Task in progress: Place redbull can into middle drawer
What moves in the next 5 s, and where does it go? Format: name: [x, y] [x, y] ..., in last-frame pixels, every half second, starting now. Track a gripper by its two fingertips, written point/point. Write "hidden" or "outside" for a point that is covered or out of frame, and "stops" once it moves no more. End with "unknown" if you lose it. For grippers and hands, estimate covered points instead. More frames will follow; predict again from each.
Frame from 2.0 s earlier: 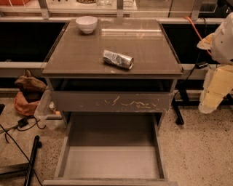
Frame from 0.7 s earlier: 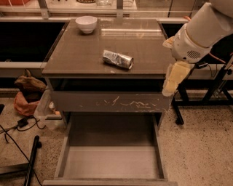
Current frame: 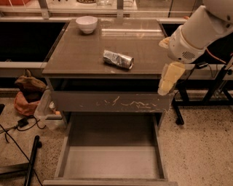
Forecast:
silver redbull can: [118, 60] [118, 60] [118, 60] [118, 60] [118, 60] [118, 60] [118, 60] [117, 58] [121, 55] [128, 50] [134, 63]
robot gripper: [162, 93]/[160, 44] [151, 87]/[152, 41] [141, 79]/[143, 38] [132, 73]/[135, 36] [125, 71]/[129, 38] [120, 70]/[123, 40] [116, 71]/[118, 45] [117, 66]/[117, 50] [121, 62]/[122, 48] [126, 58]/[129, 42] [131, 72]/[134, 55]

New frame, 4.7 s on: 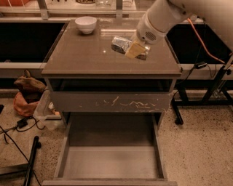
silver redbull can: [131, 48] [136, 70] [137, 82] [135, 96] [130, 123] [126, 125] [115, 129] [105, 132] [104, 133] [103, 138] [103, 144]
robot gripper: [128, 57]/[131, 40] [133, 79]/[135, 63] [134, 91]/[137, 75] [132, 105]/[135, 89] [129, 132]/[131, 114] [124, 134]/[127, 117] [113, 138]/[116, 122] [103, 140]/[107, 126] [102, 141]/[106, 127] [101, 145]/[105, 132] [101, 151]/[105, 138]

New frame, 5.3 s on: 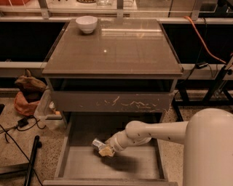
robot gripper: [101, 154]/[105, 142] [101, 155]/[105, 143] [100, 155]/[104, 144] [100, 156]/[104, 144] [100, 156]/[104, 144] [99, 158]/[105, 143] [98, 162]/[108, 138] [98, 162]/[108, 138] [103, 162]/[117, 138] [111, 162]/[129, 138] [119, 161]/[142, 138]

